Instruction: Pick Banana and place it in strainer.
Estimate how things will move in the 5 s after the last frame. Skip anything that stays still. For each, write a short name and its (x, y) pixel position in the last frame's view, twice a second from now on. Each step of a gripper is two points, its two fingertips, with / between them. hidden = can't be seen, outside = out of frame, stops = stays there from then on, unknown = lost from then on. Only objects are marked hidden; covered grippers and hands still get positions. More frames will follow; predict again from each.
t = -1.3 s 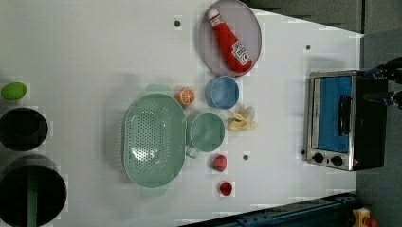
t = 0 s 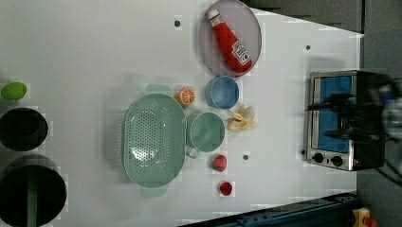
peeled toy banana: (242, 119) (242, 119) (242, 119) (239, 125) (244, 132) (282, 140) (291, 151) (253, 161) (201, 175) (148, 182) (150, 150)
black robot gripper: (307, 108)/(325, 134) (279, 110)/(297, 132) (252, 112)/(269, 131) (240, 116)/(254, 129) (242, 120)/(255, 129) (280, 125)/(297, 133) (290, 132)/(308, 141) (253, 138)/(272, 148) (203, 152)/(220, 163) (153, 163)/(169, 178) (160, 137)/(183, 165)

